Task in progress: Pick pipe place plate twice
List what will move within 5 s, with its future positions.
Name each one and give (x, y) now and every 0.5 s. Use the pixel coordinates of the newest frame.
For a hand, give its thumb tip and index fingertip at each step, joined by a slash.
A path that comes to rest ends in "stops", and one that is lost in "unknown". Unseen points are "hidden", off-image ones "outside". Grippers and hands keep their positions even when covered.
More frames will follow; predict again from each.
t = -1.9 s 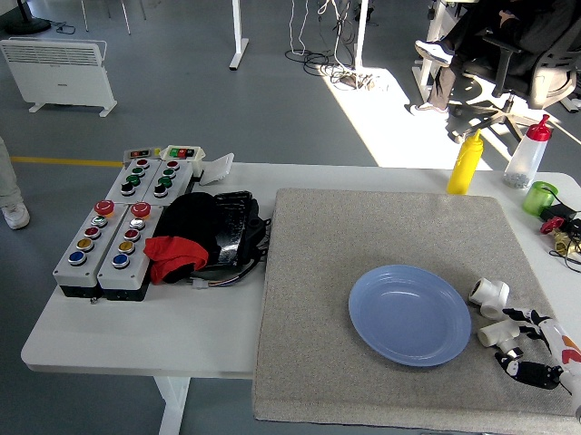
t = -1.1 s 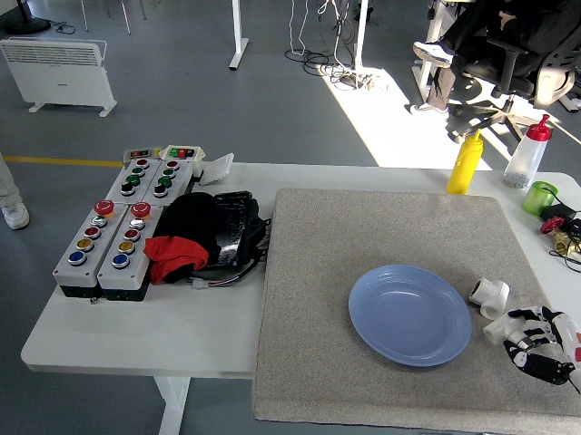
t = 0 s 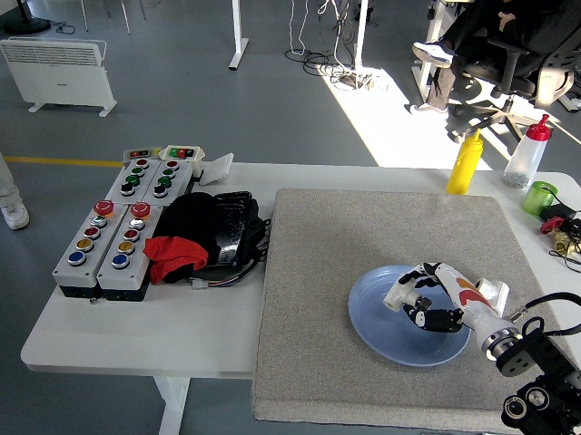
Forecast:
white pipe tee fitting: (490, 297) (490, 297) (490, 297) (490, 297) (490, 297) (490, 297) (496, 299) (493, 288) (446, 283) (422, 308) (410, 337)
right robot hand: (405, 306)/(400, 281) (424, 296)/(425, 246) (487, 305)/(494, 258) (496, 314)/(504, 269) (485, 312)/(492, 270) (489, 312)/(488, 278) (496, 313)/(494, 283) (494, 302)/(491, 271) (450, 299)/(442, 263) (428, 323)/(415, 288) (418, 353)/(402, 319)

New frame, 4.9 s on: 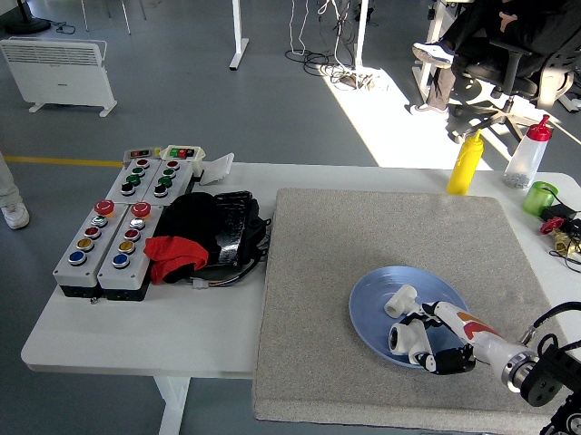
white pipe tee fitting: (410, 341) (409, 324) (413, 326) (416, 328) (420, 333) (423, 337) stops
right robot hand: (418, 356)/(402, 323) (418, 340)/(402, 304) (418, 336)/(404, 290) (420, 322)/(413, 264) (442, 285)/(450, 219) (470, 256)/(487, 189) outside outside outside outside outside

